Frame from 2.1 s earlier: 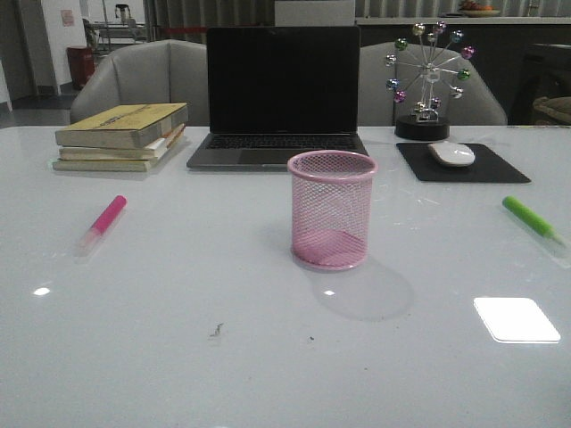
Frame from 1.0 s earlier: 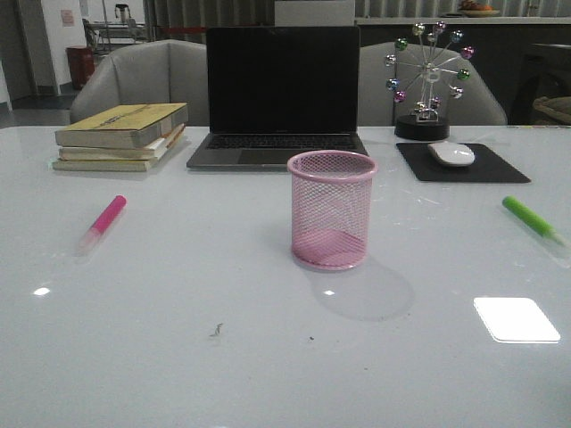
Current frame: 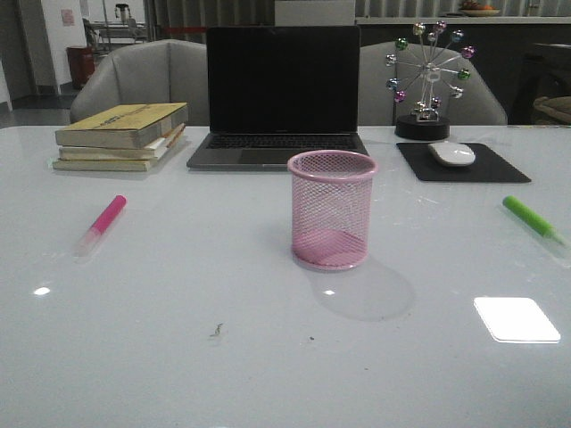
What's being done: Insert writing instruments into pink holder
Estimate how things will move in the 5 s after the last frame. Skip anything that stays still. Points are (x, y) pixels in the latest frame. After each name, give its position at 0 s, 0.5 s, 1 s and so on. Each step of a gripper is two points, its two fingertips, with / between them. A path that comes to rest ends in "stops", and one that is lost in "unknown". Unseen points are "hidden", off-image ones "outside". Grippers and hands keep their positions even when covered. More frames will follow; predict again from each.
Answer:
robot's left gripper: outside outside outside outside outside outside outside outside/(10, 47) (28, 64)/(70, 55) (51, 128)/(91, 120) (72, 146)/(110, 139)
robot's right gripper: outside outside outside outside outside outside outside (556, 6)/outside outside (526, 139)/outside (504, 160)/(561, 158)

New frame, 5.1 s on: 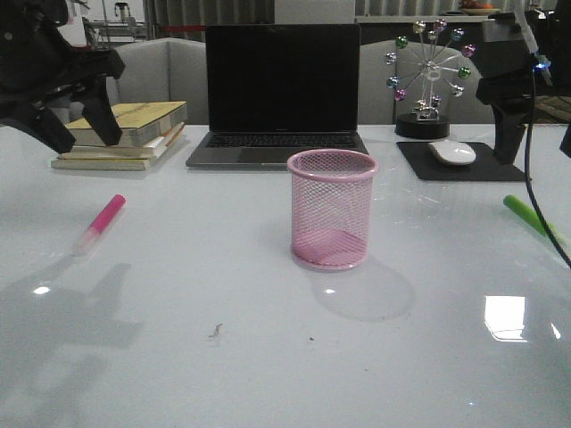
green highlighter pen: (535, 222) (535, 222) (535, 222) (535, 222) (535, 222) (535, 222) (536, 222) (536, 221) (534, 216) (520, 193) (470, 115)
robot's left gripper: (75, 148)/(113, 142) (79, 185)/(116, 179) (74, 179)/(110, 177) stops
robot's right gripper: (506, 160)/(563, 158) (528, 179)/outside (519, 178)/outside (518, 177)/outside (507, 204)/(563, 207) (500, 218)/(552, 222) (499, 229)/(549, 232) (507, 230)/(544, 231) (514, 231)/(539, 233) (502, 193)/(526, 195) (450, 112)/(472, 115)

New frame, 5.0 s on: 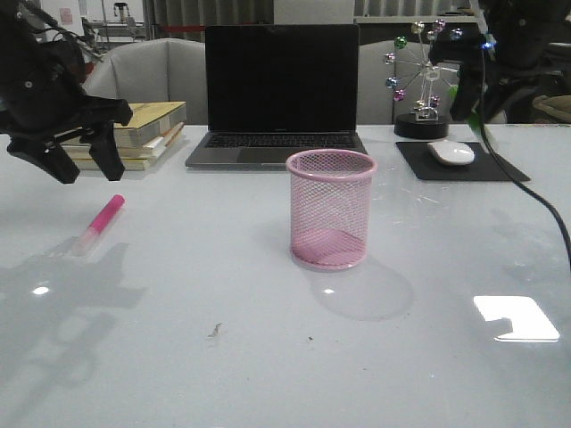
green highlighter pen: (472, 117) (418, 65) (412, 48) (413, 44) (361, 64) (328, 92) (324, 103) (328, 123) (337, 180) (334, 191) (333, 192)
robot's left gripper: (78, 179)/(114, 176) (78, 179)/(114, 176) (78, 180)/(114, 177) (78, 181)/(114, 178) (77, 182)/(113, 179) (77, 182)/(113, 179) (77, 183)/(113, 179) (77, 183)/(113, 179) (77, 183)/(113, 180) (82, 174)/(118, 170) (83, 199)/(118, 196)
robot's right gripper: (453, 116)/(475, 119) (401, 64)/(422, 66) (381, 37)/(404, 40) (402, 27)/(428, 30) (344, 31)/(370, 33) (304, 89)/(330, 89) (303, 94)/(328, 94) (294, 93)/(335, 93) (290, 79)/(338, 79) outside outside

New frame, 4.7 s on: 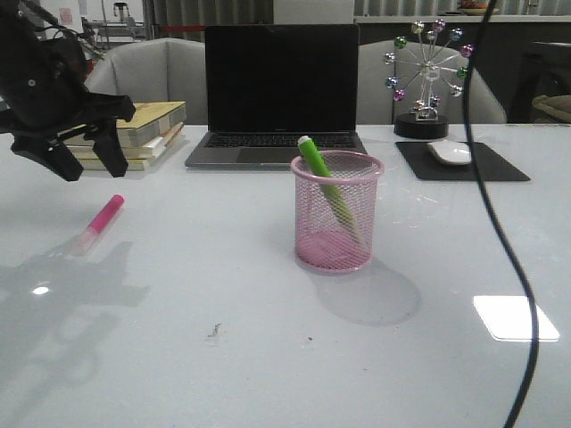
pink highlighter pen: (101, 225) (101, 225) (105, 225) (109, 224) (121, 196) (132, 167) (144, 139) (137, 124) (173, 95) (234, 65) (287, 54)
robot's left gripper: (83, 176)/(118, 172) (79, 204)/(115, 202) (114, 211)/(148, 211) (104, 209)/(140, 209) (112, 222)/(129, 222) (119, 200)/(135, 200) (153, 128)/(168, 128) (141, 121)/(157, 122) (188, 77)/(204, 78) (250, 24)/(267, 24) outside

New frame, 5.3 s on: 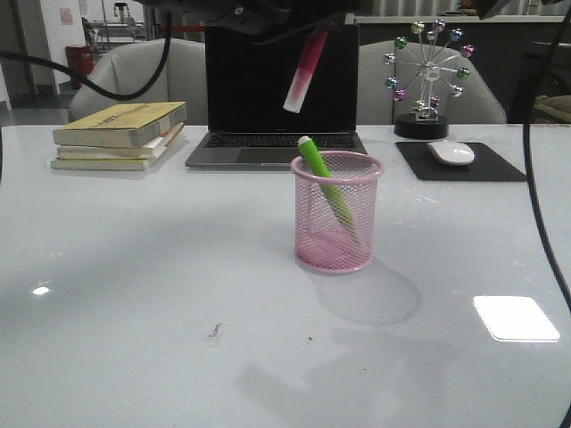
pink highlighter pen: (311, 59) (335, 77) (345, 86) (345, 96) (345, 96) (347, 96) (348, 128) (344, 200) stops
robot's left gripper: (329, 18)/(348, 17) (357, 49)/(377, 48) (359, 61)/(378, 61) (359, 77)/(379, 78) (359, 77)/(379, 77) (361, 76)/(380, 77) (357, 73)/(386, 74) (353, 52)/(393, 53) (320, 80)/(356, 82) outside outside
robot's right gripper: outside (526, 7)/outside (526, 7)/outside (527, 10)/outside (528, 11)/outside (528, 11)/outside (529, 13)/outside (529, 13)/outside (526, 6)/outside outside outside

